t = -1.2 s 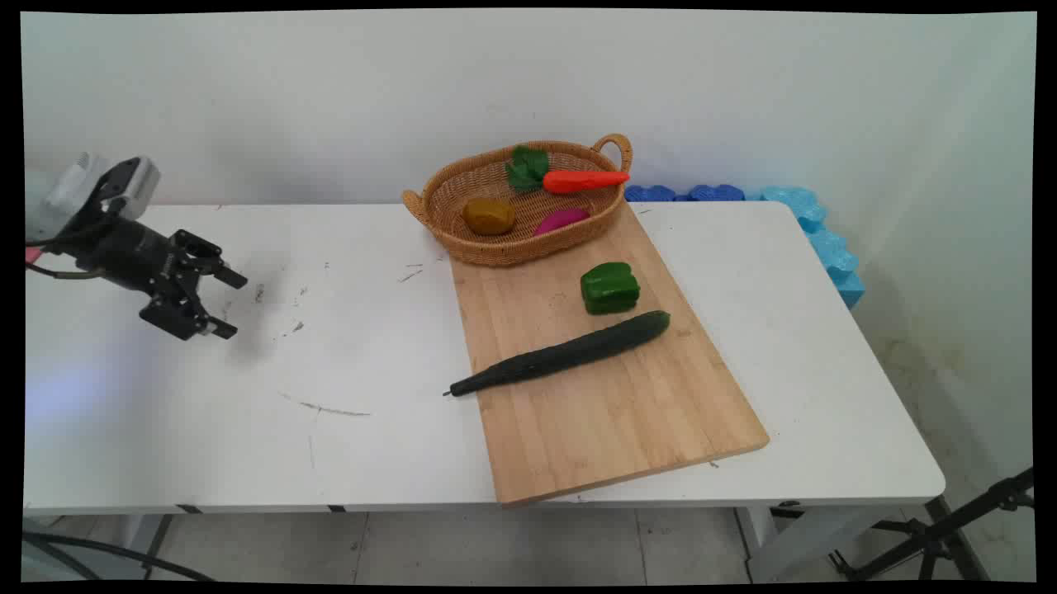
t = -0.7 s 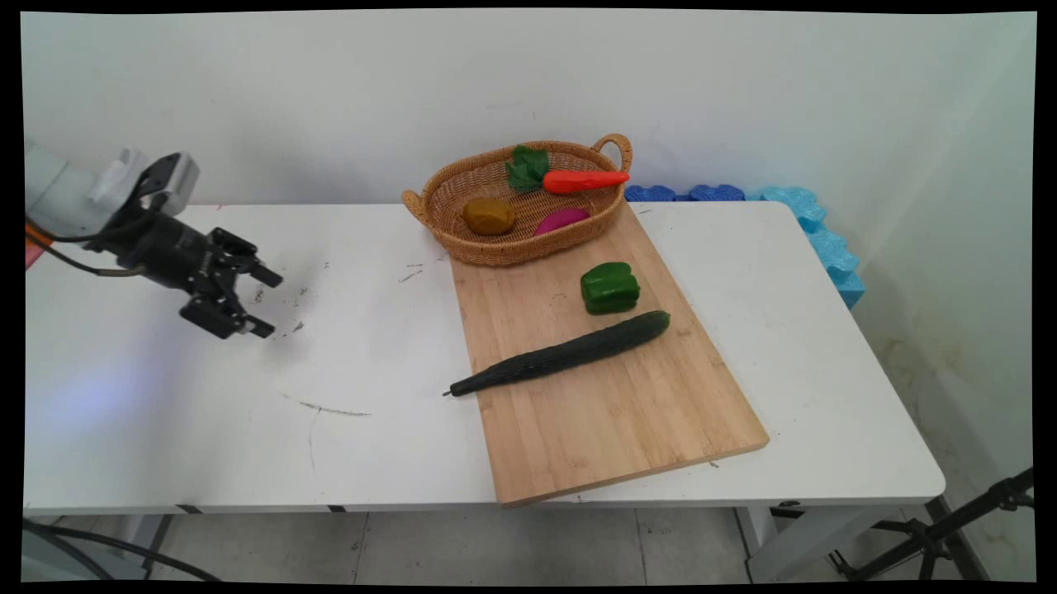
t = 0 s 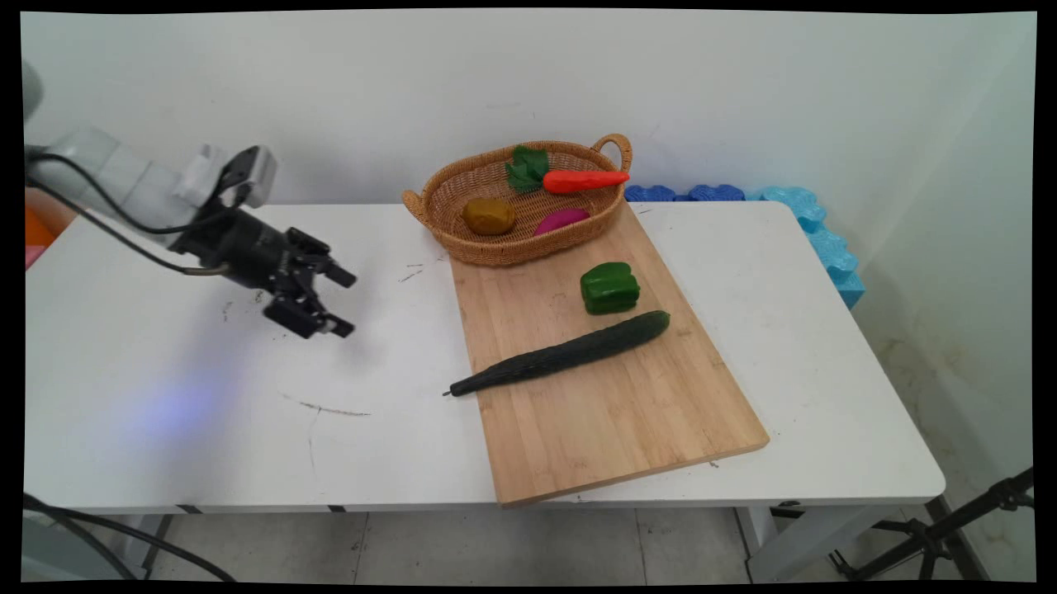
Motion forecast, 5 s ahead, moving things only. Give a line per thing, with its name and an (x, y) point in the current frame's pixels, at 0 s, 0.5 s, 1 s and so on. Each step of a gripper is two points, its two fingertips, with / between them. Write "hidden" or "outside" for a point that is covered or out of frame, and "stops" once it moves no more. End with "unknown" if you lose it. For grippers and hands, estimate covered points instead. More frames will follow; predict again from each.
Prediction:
dark green cucumber: (561, 355) (561, 355) (561, 355) (561, 355) (561, 355) (561, 355) (561, 355) (563, 348) (564, 338) (566, 327) (566, 296)
black robot gripper: (353, 280)/(352, 330) (412, 287)/(416, 336) (470, 294)/(481, 341) (516, 303)/(531, 349) (538, 315)/(555, 361) (560, 328)/(578, 374) (568, 335)/(586, 376) (572, 334)/(586, 369) (573, 327)/(583, 358) (574, 320)/(580, 347) (572, 288)/(577, 316)

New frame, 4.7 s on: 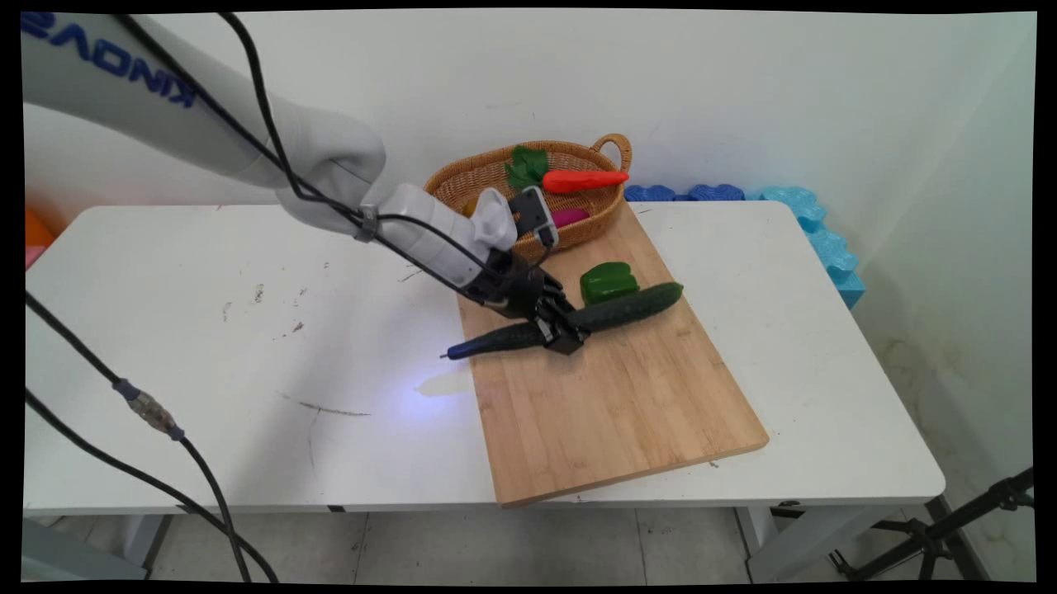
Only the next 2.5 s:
dark green cucumber: (566, 323) (566, 282) (553, 233) (532, 192) (515, 178) (511, 183)
black robot gripper: (575, 315)/(580, 342) (571, 274)/(575, 302) (560, 228)/(561, 252) (537, 186)/(543, 209) (520, 172)/(528, 195) (516, 175)/(525, 198)

